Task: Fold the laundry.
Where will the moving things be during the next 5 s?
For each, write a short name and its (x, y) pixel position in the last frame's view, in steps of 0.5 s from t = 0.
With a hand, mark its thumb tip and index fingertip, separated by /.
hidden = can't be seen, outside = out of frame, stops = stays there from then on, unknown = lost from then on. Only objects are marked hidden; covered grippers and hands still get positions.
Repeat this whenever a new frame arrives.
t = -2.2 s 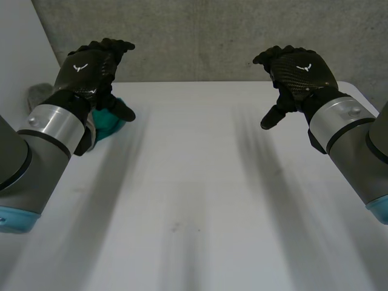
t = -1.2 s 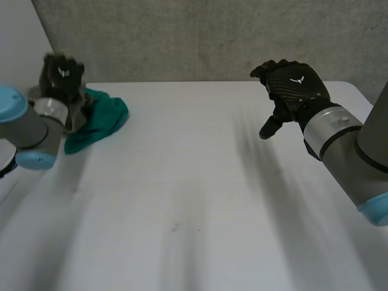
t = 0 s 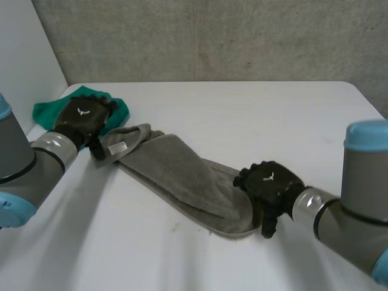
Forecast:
gray towel: (181, 179) (184, 178) (193, 167) (203, 156) (199, 153) (190, 142) (188, 89) (191, 49) (192, 146) (192, 140) (186, 149)
left robot hand: (101, 158)/(118, 106) (108, 161)/(117, 141) (120, 167)/(131, 137) (135, 181)/(147, 141) (126, 138)/(132, 113) (91, 104)/(96, 85) (78, 75)/(83, 58) (90, 64)/(94, 47) (115, 122)/(119, 102) (125, 89)/(130, 62) (130, 101)/(134, 73)
right robot hand: (267, 235)/(235, 182) (267, 221)/(246, 195) (275, 179)/(257, 155) (285, 132)/(270, 110) (304, 124)/(289, 105) (322, 116)/(309, 100) (319, 85)/(307, 69) (302, 68)/(291, 50) (273, 158)/(257, 137) (263, 146)/(234, 99) (212, 162)/(195, 137)

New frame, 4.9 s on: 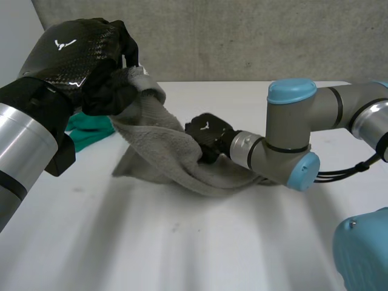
gray towel: (185, 149) (192, 152) (194, 157) (185, 163) (187, 161) (192, 158) (198, 155) (200, 172) (199, 181) (197, 170) (194, 159)
left robot hand: (130, 97)/(134, 68) (128, 118)/(132, 94) (126, 144)/(130, 116) (125, 188)/(133, 135) (123, 213)/(138, 163) (126, 211)/(139, 173) (130, 209)/(140, 183) (126, 213)/(137, 188) (114, 204)/(124, 181) (93, 178)/(101, 156) (73, 151)/(79, 131)
right robot hand: (205, 159)/(188, 133) (243, 174)/(222, 149) (269, 182)/(249, 159) (253, 160)/(241, 141) (245, 143)/(235, 126) (249, 138)/(239, 120) (253, 133)/(243, 114) (263, 176)/(239, 146) (280, 200)/(247, 163) (304, 176)/(275, 146) (329, 152)/(304, 128)

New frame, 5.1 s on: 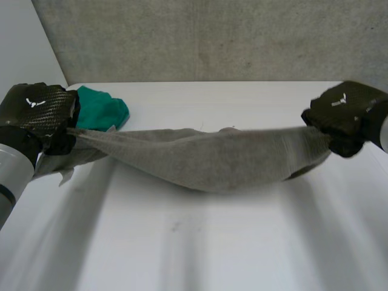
gray towel: (194, 156) (201, 155) (191, 54) (193, 131) (203, 156) (209, 167) (208, 162) (207, 163) (207, 163) (207, 163) (223, 165)
left robot hand: (69, 145)/(74, 126) (101, 171)/(112, 155) outside (111, 157)/(119, 137) (112, 154)/(121, 137) (119, 145)/(128, 126) (124, 138)/(136, 107) (122, 155)/(137, 109) (125, 169)/(139, 116) stops
right robot hand: (333, 147)/(309, 125) (320, 176)/(295, 156) outside (299, 145)/(283, 123) (314, 159)/(295, 136) (315, 157)/(299, 133) (312, 149)/(299, 115) (320, 170)/(305, 128) (318, 191)/(304, 154) (316, 194)/(303, 157) (345, 179)/(335, 153)

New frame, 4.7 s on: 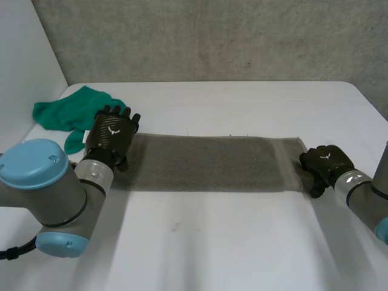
gray towel: (207, 163) (233, 166) (230, 167) (218, 172) (216, 172) (196, 176) (192, 176) (192, 177) (191, 177) (187, 176) (190, 169)
left robot hand: (124, 169)/(138, 116) (122, 167)/(135, 113) (119, 161)/(132, 105) (135, 151)/(150, 93) (166, 186)/(183, 132) (139, 175)/(150, 117) (172, 161)/(187, 99) (175, 155)/(198, 92) (178, 152)/(208, 88) (178, 159)/(209, 95) (177, 164)/(209, 101)
right robot hand: (314, 195)/(302, 159) (366, 168)/(358, 149) (256, 137)/(233, 115) (236, 161)/(212, 118) (274, 186)/(260, 158) (220, 161)/(202, 123) (214, 171)/(197, 120) (236, 179)/(225, 129) (247, 188)/(242, 139) (221, 201)/(216, 154) (210, 190)/(205, 151)

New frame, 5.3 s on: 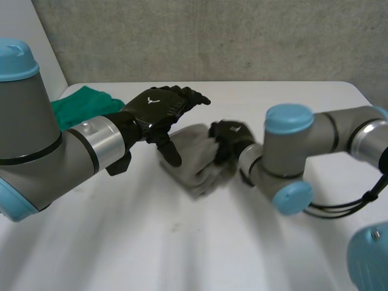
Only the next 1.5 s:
gray towel: (197, 159) (255, 147) (313, 135) (359, 126)
left robot hand: (177, 164)/(209, 102) (178, 169)/(209, 107) (179, 174)/(210, 112) (179, 178)/(211, 116)
right robot hand: (217, 162)/(211, 133) (277, 157)/(274, 126) (337, 151)/(336, 119) (386, 147)/(386, 113)

